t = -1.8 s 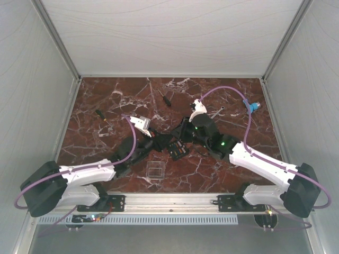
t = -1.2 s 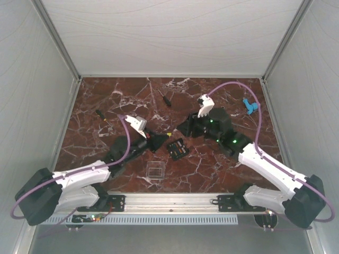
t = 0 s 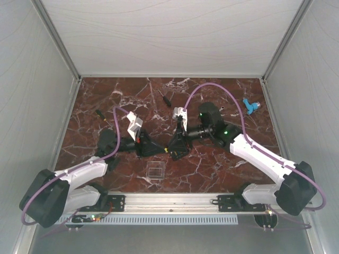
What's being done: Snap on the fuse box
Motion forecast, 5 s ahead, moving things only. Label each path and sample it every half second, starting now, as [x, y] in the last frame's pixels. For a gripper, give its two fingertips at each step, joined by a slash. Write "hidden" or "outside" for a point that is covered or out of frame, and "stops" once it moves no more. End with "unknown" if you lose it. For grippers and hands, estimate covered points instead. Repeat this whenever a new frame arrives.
robot's left gripper: [166, 150]/[166, 150] [166, 150]/[166, 150] [164, 140]/[165, 144] [146, 136]/[154, 135] [141, 141]/[150, 136] [140, 142]/[150, 136] [140, 142]/[150, 136] [141, 142]/[150, 136] [142, 142]/[150, 137] [147, 145]/[154, 140] [153, 147]/[159, 142]
robot's right gripper: [167, 150]/[167, 145] [166, 150]/[166, 149] [169, 142]/[169, 141] [174, 138]/[175, 137] [171, 143]/[172, 142] [172, 146]/[173, 146] [172, 147]/[173, 146] [171, 147]/[173, 146] [172, 147]/[174, 146] [173, 146]/[175, 146] [174, 146]/[175, 145]

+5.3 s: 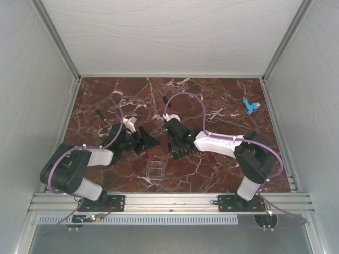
robot's left gripper: [153, 147]/[160, 142] [154, 146]/[160, 142] [156, 145]/[162, 141] [166, 144]/[170, 141] [170, 144]/[173, 142] [172, 145]/[174, 144] [173, 144]/[173, 144] [170, 149]/[172, 148] [173, 140]/[176, 138] [173, 143]/[174, 143] [172, 147]/[173, 146]
robot's right gripper: [175, 146]/[176, 145] [176, 149]/[179, 147] [175, 139]/[178, 137] [176, 142]/[178, 141] [176, 144]/[178, 143] [177, 145]/[178, 145] [178, 145]/[179, 145] [177, 146]/[178, 145] [177, 146]/[178, 145] [177, 147]/[178, 146] [178, 149]/[179, 149]

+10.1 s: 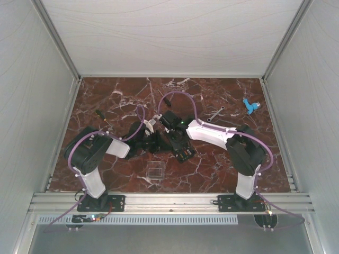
black fuse box base: [183, 151] [183, 151] [183, 151] [183, 151] [183, 151] [183, 151] [183, 151] [179, 149] [173, 146] [171, 145] [171, 145]
small yellow fuse: hidden hidden hidden hidden hidden hidden [177, 150] [173, 148] [168, 146] stops
robot's left gripper: [170, 150]/[172, 149] [170, 150]/[172, 149] [170, 150]/[172, 149] [170, 150]/[172, 149] [170, 150]/[172, 149] [169, 150]/[171, 148] [156, 144]/[165, 141] [146, 161]/[156, 158] [147, 166]/[153, 162] [150, 169]/[153, 167] [156, 168]/[156, 167]
robot's right gripper: [178, 150]/[179, 150] [179, 151]/[180, 150] [177, 148]/[178, 147] [177, 148]/[178, 148] [177, 151]/[178, 150] [177, 150]/[178, 149] [188, 148]/[197, 145] [184, 156]/[195, 156] [172, 148]/[182, 149] [173, 149]/[182, 150] [175, 148]/[185, 149]

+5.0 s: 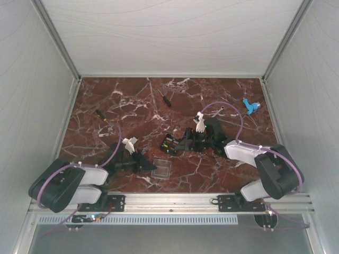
clear plastic cover: [161, 169] [166, 147] [170, 143] [172, 144] [172, 141] [172, 142] [171, 143] [171, 143] [171, 143] [171, 146] [171, 148]
robot's left gripper: [156, 168]/[156, 167] [161, 143]/[161, 142] [165, 138]/[166, 138] [167, 142]/[168, 142] [168, 138]/[168, 137] [167, 138]/[168, 138] [167, 140]/[168, 139] [161, 138]/[169, 136] [156, 150]/[163, 147] [159, 151]/[165, 147] [160, 150]/[163, 148]
robot's right gripper: [175, 148]/[185, 149] [179, 144]/[187, 144] [181, 145]/[189, 146] [180, 146]/[189, 146] [180, 146]/[189, 147] [180, 146]/[189, 147] [180, 147]/[188, 148] [180, 142]/[189, 142] [173, 130]/[182, 130] [169, 143]/[177, 142] [172, 148]/[179, 147]

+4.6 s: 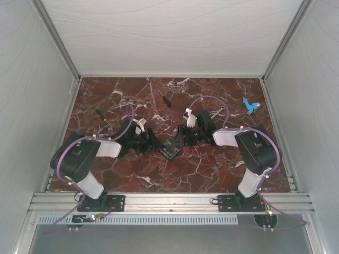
black fuse box base: [171, 149] [171, 149] [172, 150] [170, 151] [168, 153] [167, 154] [166, 154] [163, 155] [161, 156] stops
clear plastic cover: [171, 148] [171, 148] [172, 149] [170, 150] [168, 151] [167, 153] [166, 153] [163, 153] [161, 155] stops
small yellow fuse: [165, 148] [165, 148] [165, 148] [164, 148] [164, 149] [163, 150] [161, 151] [158, 151] [155, 152] stops
robot's left gripper: [159, 151]/[165, 147] [160, 150]/[163, 148] [161, 149]/[163, 148] [160, 148]/[164, 146] [157, 143]/[164, 140] [160, 156]/[164, 154] [159, 158]/[163, 156] [157, 158]/[162, 155] [152, 160]/[159, 157] [146, 157]/[153, 153] [150, 151]/[154, 149]
robot's right gripper: [171, 146]/[178, 146] [172, 148]/[179, 147] [174, 149]/[179, 149] [174, 149]/[178, 149] [173, 156]/[178, 156] [173, 158]/[177, 158] [173, 158]/[175, 158] [170, 158]/[173, 158] [167, 158]/[170, 158] [170, 154]/[176, 153] [164, 148]/[168, 148]

